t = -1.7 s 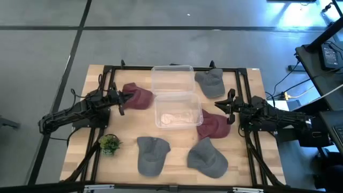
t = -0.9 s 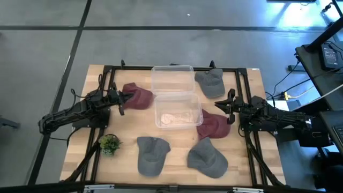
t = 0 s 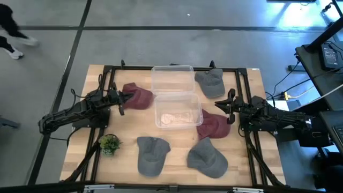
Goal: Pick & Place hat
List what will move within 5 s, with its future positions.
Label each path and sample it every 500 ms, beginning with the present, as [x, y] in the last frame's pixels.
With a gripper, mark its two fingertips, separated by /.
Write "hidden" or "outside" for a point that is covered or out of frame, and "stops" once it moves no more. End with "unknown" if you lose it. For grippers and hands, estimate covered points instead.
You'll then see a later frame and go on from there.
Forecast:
grey cap: [211, 83] [211, 83] [211, 83] [211, 83] [211, 83] [211, 83] [211, 83] [211, 84] [215, 82] [212, 72] [196, 67]
robot's right gripper: [215, 105]/[215, 104] [215, 104]/[215, 101] [215, 105]/[217, 95] [216, 85]/[222, 79] [209, 73]/[215, 68] [210, 74]/[217, 70] [210, 79]/[215, 76] [213, 79]/[214, 78] [217, 74]/[217, 74] [218, 61]/[218, 61] [204, 56]/[204, 56]

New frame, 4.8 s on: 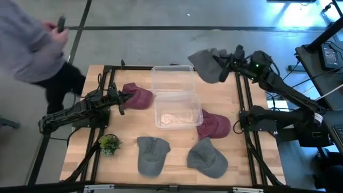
grey cap: [208, 65] [178, 70] [166, 77] [165, 80] [166, 82] stops
robot's left gripper: [134, 94]/[134, 95] [134, 94]/[134, 95] [134, 94]/[134, 95] [134, 94]/[134, 95] [134, 94]/[134, 95] [134, 95]/[134, 95] [134, 95]/[134, 95] [134, 94]/[134, 94] [133, 94]/[134, 95] [129, 86]/[132, 90] [127, 86]/[131, 90]
robot's right gripper: [213, 56]/[213, 56] [183, 61]/[183, 61] [169, 70]/[169, 70] [167, 74]/[168, 73] [168, 72]/[171, 67] [171, 67]/[175, 62] [173, 68]/[176, 61] [188, 95]/[188, 88] [202, 101]/[203, 94] [205, 97]/[208, 91] [205, 97]/[208, 91]

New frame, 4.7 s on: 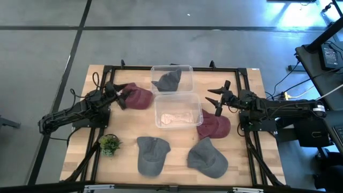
maroon cap: [136, 97] [136, 97] [136, 97] [136, 97] [136, 97] [136, 97] [136, 97] [138, 95] [139, 91] [144, 86] [155, 88]
robot's left gripper: [128, 85]/[132, 89] [126, 87]/[131, 91] [124, 90]/[129, 92] [126, 91]/[131, 93] [123, 95]/[130, 98] [122, 97]/[129, 101] [121, 100]/[127, 106] [127, 103]/[129, 104] [125, 94]/[125, 95] [131, 83]/[131, 83] [147, 83]/[147, 83]

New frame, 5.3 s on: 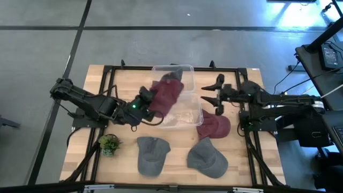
maroon cap: [165, 98] [176, 110] [177, 110] [177, 108] [176, 104] [175, 102] [174, 99] stops
robot's left gripper: [158, 92]/[158, 92] [168, 103]/[168, 103] [168, 103]/[168, 103] [169, 99]/[169, 99] [166, 94]/[166, 97] [163, 96]/[162, 104] [167, 86]/[169, 94] [173, 88]/[174, 95] [173, 88]/[174, 94] [172, 89]/[173, 92] [174, 88]/[176, 94]
robot's right gripper: [201, 96]/[201, 88] [191, 94]/[190, 86] [185, 100]/[183, 92] [184, 94]/[184, 94] [183, 88]/[183, 88] [185, 81]/[185, 81] [183, 89]/[183, 89] [176, 92]/[176, 92] stops

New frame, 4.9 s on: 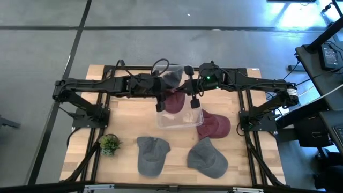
maroon cap: [173, 99] [171, 99] [171, 99] [172, 101] [173, 105] [173, 107] [173, 108] [174, 108] stops
robot's left gripper: [173, 88]/[175, 94] [175, 90]/[175, 91] [175, 89]/[175, 89] [177, 91]/[177, 91] [178, 100]/[178, 100] [174, 100]/[174, 100] [173, 99]/[173, 99] [172, 99]/[175, 102] [170, 94]/[174, 99] [165, 93]/[169, 98] [168, 98]/[169, 105]
robot's right gripper: [175, 91]/[175, 91] [175, 91]/[175, 91] [183, 93]/[183, 89] [199, 99]/[199, 89] [204, 103]/[204, 94] [204, 105]/[204, 96] [205, 105]/[205, 96] [205, 105]/[205, 96] [205, 106]/[205, 97] [207, 109]/[207, 100] [208, 112]/[210, 105]

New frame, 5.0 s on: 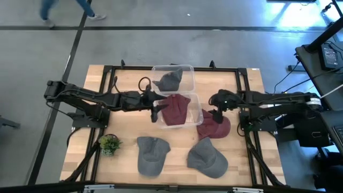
maroon cap: [213, 125] [213, 125] [214, 124] [217, 115] [212, 94] [200, 94] [196, 94] [193, 93] [189, 96] [185, 100] [181, 102]
robot's left gripper: [168, 98]/[169, 105] [168, 99]/[169, 105] [168, 99]/[169, 105] [169, 97]/[170, 104] [178, 91]/[179, 98] [187, 89]/[188, 98] [186, 87]/[188, 97] [187, 91]/[188, 96] [187, 94]/[187, 95] [186, 95]/[186, 96] [181, 102]/[181, 103]
robot's right gripper: [208, 112]/[210, 105] [208, 115]/[210, 109] [210, 113]/[210, 113] [215, 107]/[215, 107] [214, 88]/[214, 88] [204, 87]/[204, 87] [201, 86]/[201, 86] [198, 86]/[198, 85] [198, 89]/[198, 86] [211, 92]/[214, 83] [215, 93]/[219, 85]

